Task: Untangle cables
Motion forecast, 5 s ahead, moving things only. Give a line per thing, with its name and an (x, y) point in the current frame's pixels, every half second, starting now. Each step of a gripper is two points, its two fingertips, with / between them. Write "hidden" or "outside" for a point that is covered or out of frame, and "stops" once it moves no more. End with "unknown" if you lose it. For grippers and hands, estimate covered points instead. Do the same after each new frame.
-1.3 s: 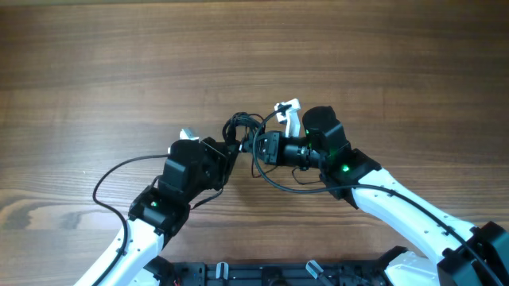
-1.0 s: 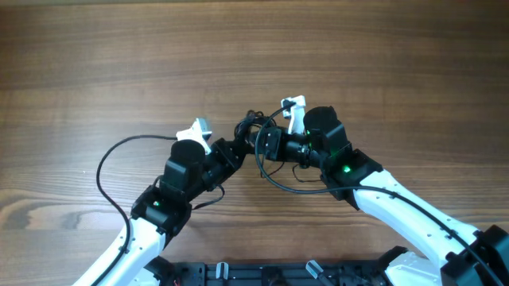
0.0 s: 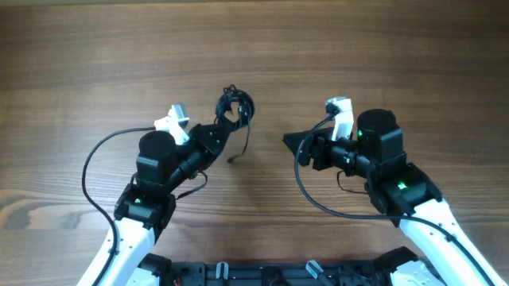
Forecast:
tangled black cable bundle: (235, 111) (234, 114) (233, 117) (234, 122) (247, 128) (251, 128) (252, 127) (244, 119) (234, 109) (232, 102) (230, 99)
robot's left gripper: (230, 125)/(230, 125) (229, 131)/(229, 130) (229, 131)/(229, 131) (229, 133)/(229, 133) (237, 143)/(237, 143) (248, 151)/(248, 151) (246, 146)/(246, 146) (241, 135)/(241, 135) (232, 123)/(232, 122) (232, 119)/(232, 119) (233, 113)/(233, 113)
robot's right gripper: (284, 139)/(303, 136) (249, 145)/(256, 139) (251, 163)/(264, 153) (248, 154)/(249, 154) (272, 118)/(272, 118) (281, 108)/(281, 108) (255, 125)/(255, 125) (240, 137)/(270, 120) (247, 150)/(273, 136) (220, 134)/(242, 116) (222, 108)/(223, 108)

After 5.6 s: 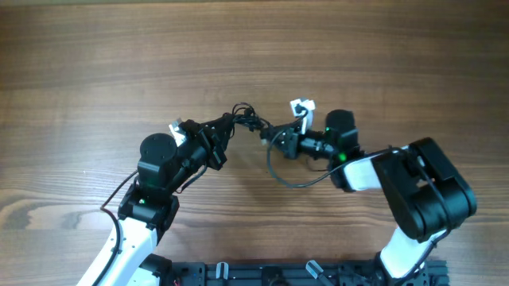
tangled black cable bundle: (248, 120) (236, 107) (229, 95) (230, 95) (228, 97) (229, 102) (236, 117) (255, 127) (270, 125) (292, 115) (303, 113)
robot's left gripper: (232, 117)/(231, 116) (223, 111)/(223, 111) (223, 111)/(223, 111) (222, 111)/(222, 110) (222, 111)/(222, 111) (215, 110)/(215, 109) (211, 109)/(211, 109) (224, 124)/(224, 124) (261, 138)/(261, 138) (268, 105)/(269, 105) (299, 120)/(299, 120)
robot's right gripper: (265, 132)/(265, 132) (262, 143)/(271, 132) (218, 129)/(231, 119) (218, 103)/(229, 100) (208, 113)/(226, 97) (219, 111)/(219, 111) (251, 144)/(251, 143) (321, 118)/(326, 114) (341, 82)/(340, 60) (351, 19)/(369, 22) (332, 85)/(334, 82)

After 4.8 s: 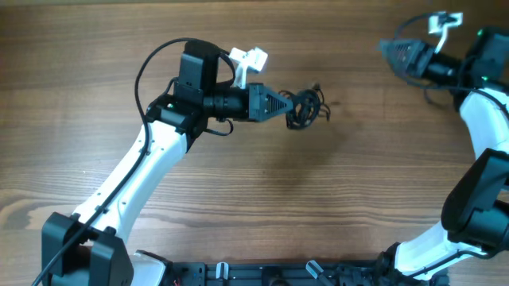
tangled black cable bundle: (306, 109) (299, 120) (291, 131) (289, 123) (289, 111) (290, 106) (291, 103) (280, 104) (260, 113) (259, 127) (262, 127)
robot's left gripper: (292, 106)/(292, 106) (293, 131)/(293, 131) (280, 131)/(280, 132) (273, 126)/(276, 127) (258, 129)/(288, 121) (264, 128)/(288, 108) (271, 128)/(287, 103) (280, 103)/(280, 103) (239, 110)/(239, 110) (240, 115)/(240, 115) (250, 118)/(250, 118)
robot's right gripper: (375, 49)/(380, 53) (301, 102)/(305, 93) (303, 118)/(306, 103) (279, 128)/(279, 127) (284, 101)/(284, 102) (286, 99)/(286, 99) (288, 96)/(288, 97) (284, 92)/(285, 94) (290, 92)/(299, 91) (293, 106)/(287, 88) (277, 111)/(274, 103)

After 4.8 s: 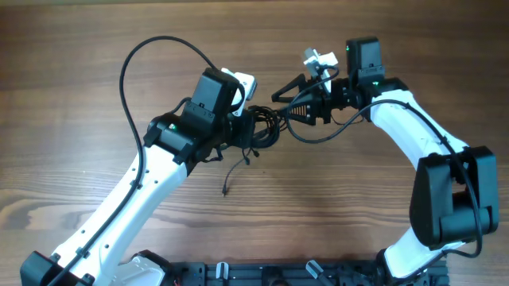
tangled black cable bundle: (262, 130) (263, 122) (264, 115) (265, 108) (258, 110) (254, 117) (254, 119) (257, 118) (262, 115) (267, 112) (279, 106)
robot's left gripper: (249, 120)/(250, 120) (241, 111)/(241, 111) (246, 116)/(246, 116) (242, 101)/(242, 101) (240, 99)/(240, 99) (238, 104)/(239, 104) (244, 108)/(244, 108) (245, 101)/(245, 101) (218, 111)/(219, 111) (204, 108)/(228, 100) (160, 109)/(191, 87)
robot's right gripper: (277, 111)/(274, 100) (277, 115)/(274, 105) (273, 108)/(273, 107) (310, 94)/(313, 96) (303, 91)/(321, 86) (282, 116)/(288, 91) (267, 120)/(271, 101) (269, 104)/(269, 104) (393, 70)/(393, 71) (320, 73)/(321, 73) (296, 89)/(296, 89)

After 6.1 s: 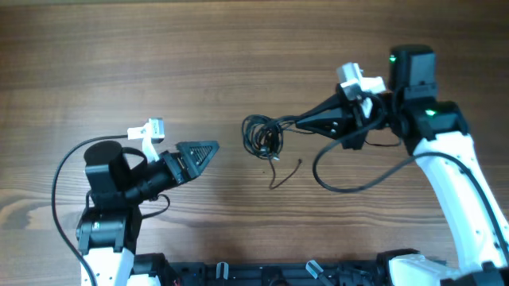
tangled black cable bundle: (266, 138) (252, 136) (246, 128) (234, 134) (228, 137) (217, 134) (209, 135) (219, 129) (224, 132) stops
robot's left gripper: (202, 152)/(218, 145) (255, 138)/(262, 134) (235, 124)/(235, 124) (222, 122)/(222, 122) (224, 133)/(224, 133) (205, 128)/(205, 128) (200, 126)/(200, 126) (205, 121)/(205, 121) (216, 130)/(216, 130) (217, 126)/(217, 126) (219, 121)/(219, 121)
robot's right gripper: (295, 122)/(295, 121) (272, 120)/(272, 120) (318, 107)/(336, 106) (272, 100)/(291, 85) (242, 129)/(255, 122) (300, 125)/(300, 125) (245, 114)/(252, 114) (243, 127)/(243, 127) (272, 109)/(284, 111) (242, 133)/(249, 135) (234, 124)/(235, 125)

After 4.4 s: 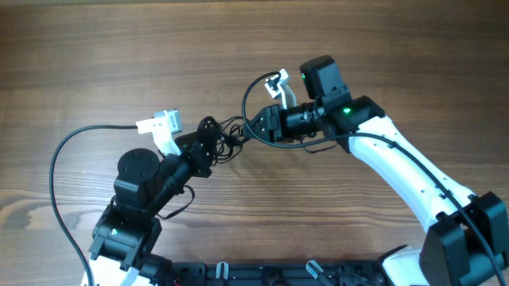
tangled black cable bundle: (223, 139) (218, 136) (234, 133) (185, 148) (230, 141) (221, 125) (239, 141) (240, 144) (220, 133) (229, 133) (263, 168)
robot's left gripper: (217, 128)/(217, 128) (217, 121)/(217, 121) (231, 147)/(231, 147) (190, 139)/(190, 138) (223, 136)/(223, 136) (221, 121)/(221, 121) (240, 153)/(240, 153) (238, 145)/(238, 145) (196, 98)/(196, 98) (202, 110)/(202, 110) (251, 153)/(251, 153)
robot's right gripper: (243, 133)/(251, 134) (234, 124)/(238, 128) (246, 85)/(247, 86) (334, 74)/(335, 74) (265, 113)/(278, 113) (237, 140)/(237, 140) (293, 100)/(304, 104) (233, 140)/(242, 130) (255, 150)/(266, 145) (328, 104)/(347, 111) (265, 123)/(274, 108)

